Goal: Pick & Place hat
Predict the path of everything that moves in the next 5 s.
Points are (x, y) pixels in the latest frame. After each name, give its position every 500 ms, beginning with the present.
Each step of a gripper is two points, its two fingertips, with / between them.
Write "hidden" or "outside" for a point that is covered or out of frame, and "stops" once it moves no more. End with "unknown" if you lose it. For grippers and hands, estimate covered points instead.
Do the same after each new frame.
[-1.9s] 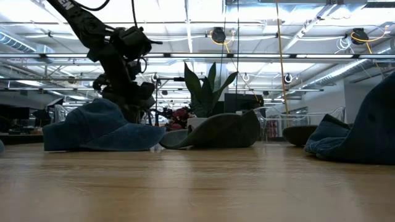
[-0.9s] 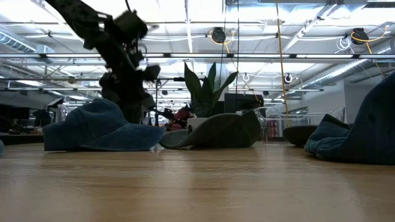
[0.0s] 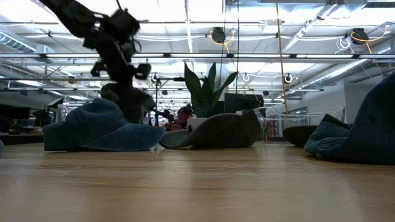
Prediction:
robot's left gripper: (133, 88)/(133, 88) (138, 114)/(138, 114) (142, 86)/(142, 86) (154, 69)/(154, 69) (158, 53)/(158, 53) (144, 15)/(144, 15) outside outside stops
robot's right gripper: outside outside outside outside outside outside (228, 3)/outside (231, 33)/(243, 20) (220, 40)/(225, 26) (215, 10)/outside (225, 37)/(222, 32)

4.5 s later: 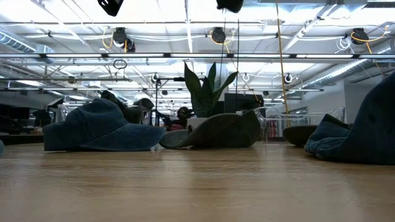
dark olive cap: (324, 131) (324, 131) (324, 131) (324, 131) (324, 131) (324, 131) (324, 131) (324, 130) (327, 128) (317, 110) (285, 77)
robot's right gripper: (215, 10)/outside (225, 37)/(222, 32) (258, 63)/(263, 62) (260, 66)/(269, 66) (269, 71)/(279, 71) (292, 118)/(300, 112) (290, 130)/(298, 123) (302, 133)/(306, 129) (307, 129)/(307, 129) (295, 103)/(295, 103) (291, 61)/(291, 61)

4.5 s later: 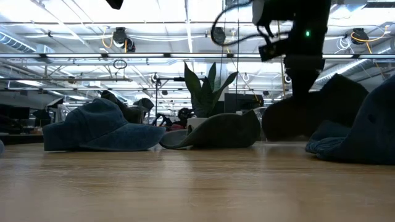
dark olive cap: (317, 110) (285, 77) (254, 43) (224, 17) (199, 4) (184, 1) (182, 2) (170, 0) hidden hidden hidden
robot's right gripper: (295, 103)/(295, 103) (291, 61)/(291, 61) (252, 15)/(252, 15) outside outside outside outside outside outside outside outside

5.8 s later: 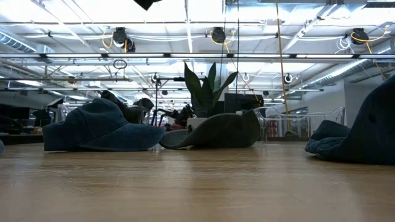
dark olive cap: (145, 0) (122, 0) (132, 17) (125, 35) (125, 51) (124, 64) (122, 72) (130, 74) (134, 77) (135, 82) (132, 81)
robot's left gripper: outside outside outside (108, 7)/(110, 8) (118, 22)/(121, 23) (123, 43)/(125, 45) (122, 45)/(125, 47) (119, 40)/(131, 51) (122, 38)/(136, 54) (127, 62)/(138, 78) (132, 68)/(136, 74)

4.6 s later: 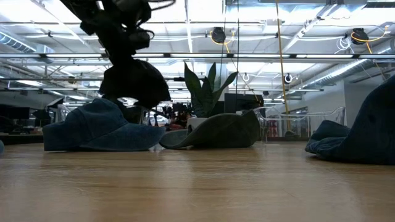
dark olive cap: (135, 83) (131, 81) (118, 60) (112, 60) (106, 68) (93, 87) (98, 100) (103, 106) (106, 108) stops
robot's left gripper: (128, 66)/(139, 80) (133, 71)/(135, 72) (113, 43)/(113, 43) (102, 44)/(102, 44) (95, 60)/(95, 60) (84, 67)/(84, 67) (98, 89)/(99, 88) (110, 93)/(123, 94) (117, 83)/(136, 88) (130, 79)/(141, 87) (116, 69)/(121, 79)

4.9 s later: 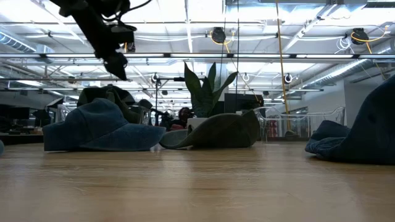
dark olive cap: (107, 108) (107, 108) (107, 108) (114, 111) (119, 113) stops
robot's left gripper: (120, 69)/(126, 79) (105, 79)/(105, 87) (100, 94)/(101, 99) (113, 107)/(118, 104) (118, 113)/(122, 111) (116, 106)/(120, 104) (114, 84)/(121, 83) (115, 59)/(120, 55) (126, 45)/(125, 27) (144, 50)/(145, 27) (163, 76)/(169, 57)
robot's right gripper: outside outside outside outside outside outside outside outside outside (203, 3)/(207, 12) outside

